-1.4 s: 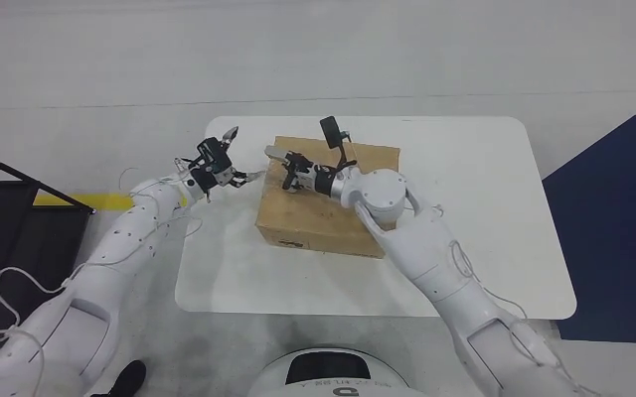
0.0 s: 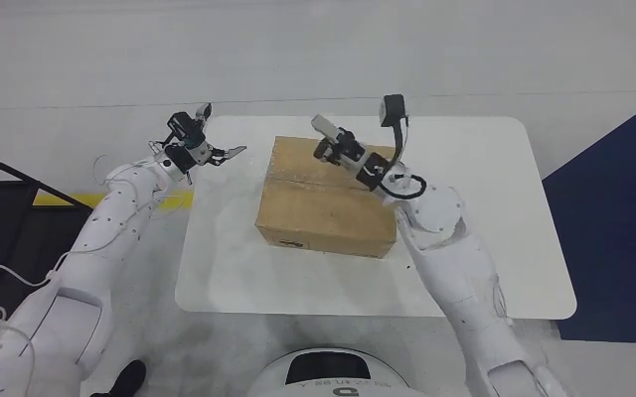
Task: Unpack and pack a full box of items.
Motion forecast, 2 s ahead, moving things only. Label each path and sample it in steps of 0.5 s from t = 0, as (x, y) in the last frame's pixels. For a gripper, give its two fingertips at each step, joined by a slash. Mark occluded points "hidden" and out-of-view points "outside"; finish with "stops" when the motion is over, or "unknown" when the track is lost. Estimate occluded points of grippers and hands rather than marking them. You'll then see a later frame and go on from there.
robot's left gripper: (207, 102)/(246, 149) (195, 84)/(240, 130) (194, 84)/(239, 130) (201, 118)/(229, 145) (213, 125)/(237, 142)
robot's right gripper: (312, 118)/(316, 140) (466, 135)/(427, 152) (466, 135)/(427, 152) (489, 144)/(446, 159) (498, 147)/(454, 160)

